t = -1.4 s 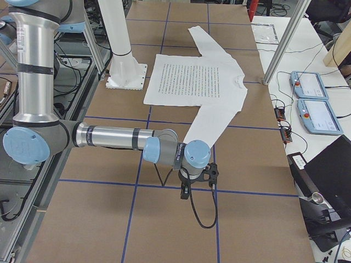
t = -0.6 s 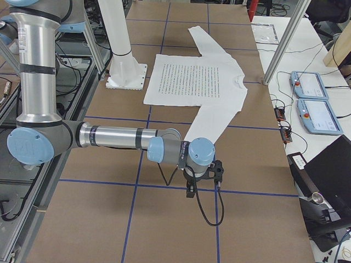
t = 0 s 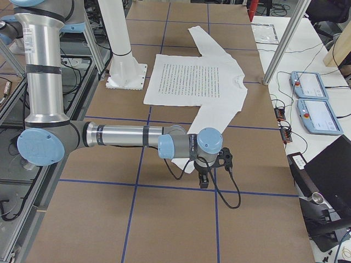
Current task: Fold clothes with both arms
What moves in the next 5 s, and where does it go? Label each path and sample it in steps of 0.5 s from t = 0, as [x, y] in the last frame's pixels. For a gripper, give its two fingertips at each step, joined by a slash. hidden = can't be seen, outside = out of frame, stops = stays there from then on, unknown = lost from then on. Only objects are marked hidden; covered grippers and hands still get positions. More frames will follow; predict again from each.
robot's right gripper: [199, 165]/[202, 184] [195, 166]/[198, 184] [189, 165]/[190, 182] [192, 162]/[195, 178] [189, 160]/[192, 175] [186, 162]/[188, 175] [187, 163]/[188, 172] [189, 161]/[189, 167] [188, 162]/[188, 166] [187, 164]/[187, 168] [188, 158]/[188, 158]

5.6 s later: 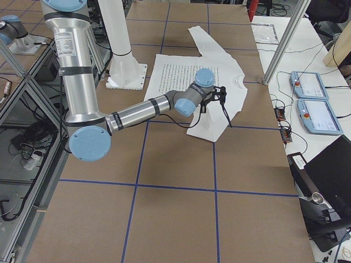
robot's left gripper: outside outside outside outside outside outside outside/[208, 1] [204, 11]/[204, 15] [196, 22]/[197, 26] [193, 24]/[195, 28] [193, 26]/[194, 30]
robot's right gripper: [203, 107]/[203, 108] [214, 66]/[214, 67] [210, 39]/[210, 40] [204, 46]/[204, 47] [210, 50]/[210, 50] [212, 42]/[213, 46] [211, 38]/[213, 48] [210, 47]/[210, 56] [206, 60]/[207, 68] [201, 73]/[203, 83] [199, 76]/[201, 86]

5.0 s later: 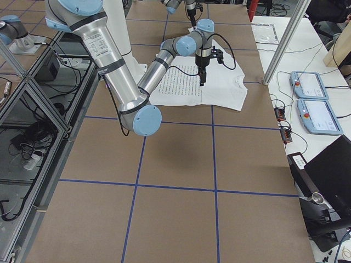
robot's left gripper: [193, 26]/[194, 30] [193, 27]/[194, 30] [193, 28]/[194, 30] [194, 29]/[194, 29] [197, 29]/[198, 29] [209, 37]/[209, 37] [221, 41]/[221, 41] [214, 45]/[214, 45] [213, 61]/[213, 61] [205, 74]/[205, 74] [202, 78]/[202, 78]
robot's right gripper: [199, 76]/[201, 86] [199, 75]/[201, 86] [199, 75]/[201, 85] [199, 75]/[202, 86] [197, 82]/[199, 92] [194, 93]/[197, 105] [192, 102]/[194, 115] [192, 105]/[194, 118] [193, 106]/[195, 119] [194, 108]/[195, 121] [194, 109]/[195, 122]

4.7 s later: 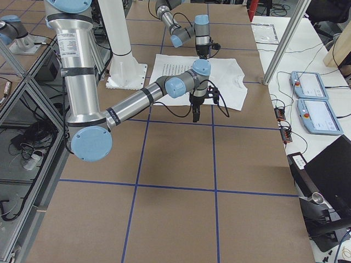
robot's left gripper: [203, 76]/[204, 76] [201, 78]/[202, 79] [199, 74]/[202, 76] [192, 57]/[193, 60] [187, 40]/[186, 44] [185, 37]/[183, 41] stops
robot's right gripper: [194, 109]/[195, 121] [194, 109]/[195, 122] [194, 107]/[195, 120] [190, 98]/[189, 111] [170, 92]/[167, 103] [157, 91]/[154, 101] [152, 94]/[149, 103] [151, 95]/[148, 104] [149, 96]/[146, 104] [147, 98]/[145, 103] [147, 99]/[145, 104]

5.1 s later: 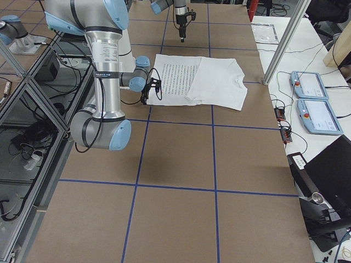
robot's left gripper: [184, 39]/[183, 43] [184, 39]/[183, 43] [184, 39]/[183, 43] [182, 41]/[182, 45] [170, 47]/[171, 51] [160, 51]/[162, 56] [157, 53]/[158, 58] [156, 55]/[158, 60] stops
robot's right gripper: [147, 99]/[145, 104] [146, 101]/[145, 103] [146, 102]/[145, 102] [149, 98]/[149, 98] [152, 92]/[152, 92] [154, 89]/[154, 90] [154, 88]/[154, 88] [156, 88]/[156, 88] stops

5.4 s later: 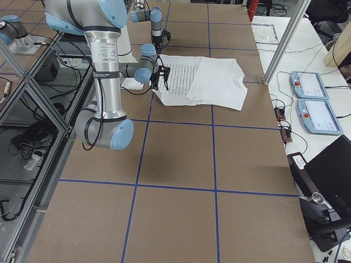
white long-sleeve printed shirt: [199, 81] [199, 81] [198, 79] [195, 78] [190, 76] [193, 76] [197, 76] [200, 76] [202, 77] stops
robot's left gripper: [158, 56]/[159, 58] [158, 56]/[158, 56] [156, 50]/[157, 51] [152, 43]/[152, 43] [146, 37]/[146, 37] [147, 35]/[147, 35] [165, 33]/[165, 33] [187, 36]/[187, 36] [198, 37]/[198, 37] [209, 45]/[209, 46] [214, 49]/[214, 49]
robot's right gripper: [157, 89]/[157, 90] [157, 89]/[157, 89] [158, 87]/[158, 87] [151, 82]/[151, 82] [141, 73]/[141, 74] [147, 72]/[147, 73] [171, 71]/[171, 72] [197, 74]/[196, 75] [210, 78]/[210, 78] [219, 83]/[219, 83] [223, 91]/[223, 91]

